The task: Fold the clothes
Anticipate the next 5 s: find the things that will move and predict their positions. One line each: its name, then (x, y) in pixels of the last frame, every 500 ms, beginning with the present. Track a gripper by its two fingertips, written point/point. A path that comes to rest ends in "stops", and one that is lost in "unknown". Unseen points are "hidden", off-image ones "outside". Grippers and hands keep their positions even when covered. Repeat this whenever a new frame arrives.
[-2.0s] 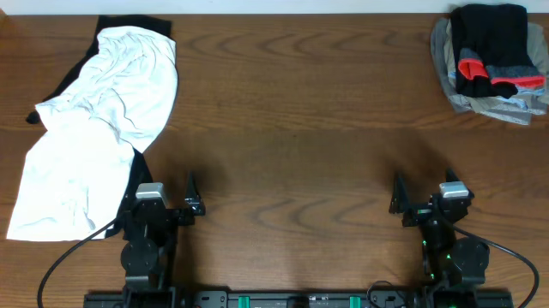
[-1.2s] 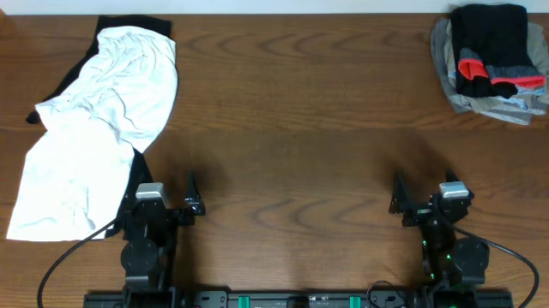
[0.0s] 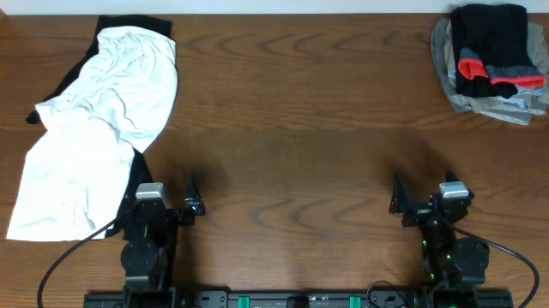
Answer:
robot's left gripper: (148, 177)/(192, 175) (148, 177)/(192, 175) (147, 177)/(192, 175) (147, 177)/(192, 175) (148, 177)/(192, 175) (145, 174)/(191, 173) (140, 163)/(187, 161) (134, 126)/(183, 122) (120, 79)/(168, 74) (80, 79)/(122, 67) (85, 95)/(119, 82)
robot's right gripper: (397, 173)/(444, 169) (397, 173)/(444, 169) (397, 173)/(444, 169) (397, 173)/(444, 169) (398, 173)/(444, 168) (402, 167)/(451, 163) (405, 163)/(455, 157) (400, 123)/(450, 115) (383, 83)/(426, 78) (380, 85)/(421, 80) (380, 90)/(420, 86)

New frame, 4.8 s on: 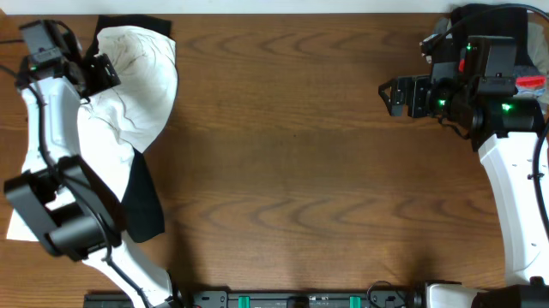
white t-shirt: (96, 137) (96, 137) (96, 137) (96, 137) (96, 137) (96, 137) (96, 137) (96, 137) (96, 137) (94, 141) (157, 135)
robot's left gripper: (75, 89)/(111, 75) (89, 95)/(119, 83) (108, 101)/(117, 97) (97, 77)/(98, 77) (89, 73)/(107, 66) (100, 103)/(117, 95) (97, 102)/(116, 94) (106, 100)/(109, 99) (113, 106)/(114, 105) (163, 41)/(164, 41) (270, 42)/(271, 42)
robot's right gripper: (380, 89)/(421, 84) (380, 91)/(420, 87) (381, 91)/(419, 87) (382, 90)/(419, 86) (382, 91)/(419, 87) (381, 92)/(418, 89) (381, 92)/(418, 89) (382, 92)/(418, 89) (382, 92)/(418, 89) (383, 90)/(418, 87) (391, 86)/(425, 84)

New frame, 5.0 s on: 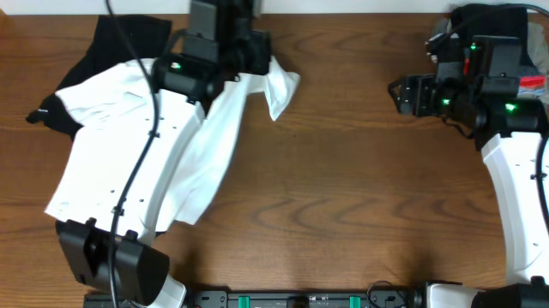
white t-shirt: (157, 135) (168, 135) (178, 135) (189, 135) (190, 135) (191, 135) (194, 135) (201, 136) (218, 136) (235, 133) (241, 132)
robot's left gripper: (270, 42)/(271, 42) (308, 44)/(309, 45) (299, 34)/(300, 34) (297, 34)/(298, 34) (297, 34)/(298, 34) (316, 45)/(317, 45) (309, 50)/(310, 50) (265, 51)/(266, 51) (258, 90)/(259, 90) (237, 149)/(238, 149) (246, 199)/(247, 199)
robot's right gripper: (391, 86)/(425, 84) (389, 94)/(420, 90) (339, 100)/(360, 97) (337, 102)/(346, 112) (323, 96)/(331, 108) (320, 92)/(325, 100) (321, 95)/(321, 95) (367, 101)/(367, 101) (391, 93)/(391, 93) (419, 89)/(419, 89) (420, 91)/(420, 91)

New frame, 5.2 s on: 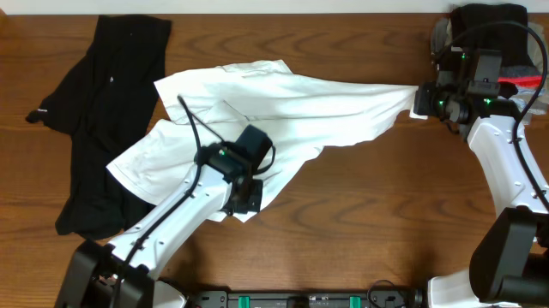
white t-shirt: (241, 132) (245, 133) (245, 133) (245, 133) (245, 133) (246, 133) (248, 130) (250, 127) (250, 123) (257, 115) (257, 113)
robot's left gripper: (244, 207)/(245, 207) (235, 212)/(252, 212) (240, 208)/(260, 208) (250, 215)/(250, 215) (232, 216)/(254, 214) (238, 217)/(256, 214) (237, 211)/(238, 211) (229, 174)/(231, 174) (210, 156)/(211, 156) (194, 113)/(195, 113) (191, 111)/(193, 111)
robot's right gripper: (420, 92)/(420, 92) (419, 93)/(420, 93) (418, 94)/(422, 94) (417, 94)/(422, 95) (416, 97)/(422, 97) (416, 98)/(422, 98) (415, 100)/(422, 100) (396, 120)/(407, 121) (355, 135)/(371, 134) (361, 155)/(378, 154) (365, 157)/(383, 156)

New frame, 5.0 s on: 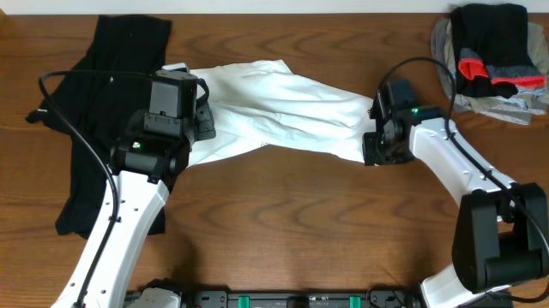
white t-shirt: (257, 113) (257, 114) (260, 113) (292, 86) (330, 53) (330, 82) (334, 50) (334, 20) (328, 42) (319, 86) (319, 107)
robot's left gripper: (191, 111)/(193, 111) (191, 113)/(192, 112) (189, 113)/(190, 112) (176, 63)/(177, 62) (140, 23)/(142, 23) (160, 12)/(162, 12) outside outside (181, 52)/(182, 52) (186, 122)/(187, 122) (189, 127)/(190, 127)
robot's right gripper: (365, 157)/(383, 156) (357, 162)/(382, 158) (374, 163)/(374, 163) (441, 48)/(441, 48) (520, 4)/(520, 4) outside outside outside (456, 34)/(456, 34) (451, 73)/(451, 73) (475, 92)/(475, 92)

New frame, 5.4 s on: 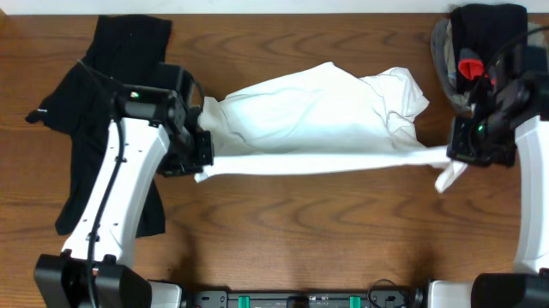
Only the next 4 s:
robot's left gripper: (201, 168)/(202, 168) (210, 186)/(211, 186) (205, 160)/(206, 160) (206, 160)/(207, 160) (190, 161)/(221, 154) (189, 86)/(221, 85) (188, 102)/(215, 100) (201, 104)/(219, 102) (209, 83)/(210, 83)
robot's right gripper: (455, 157)/(455, 157) (434, 182)/(434, 182) (431, 148)/(431, 148) (416, 144)/(416, 144) (403, 135)/(423, 140) (389, 90)/(416, 88) (387, 92)/(413, 90) stops

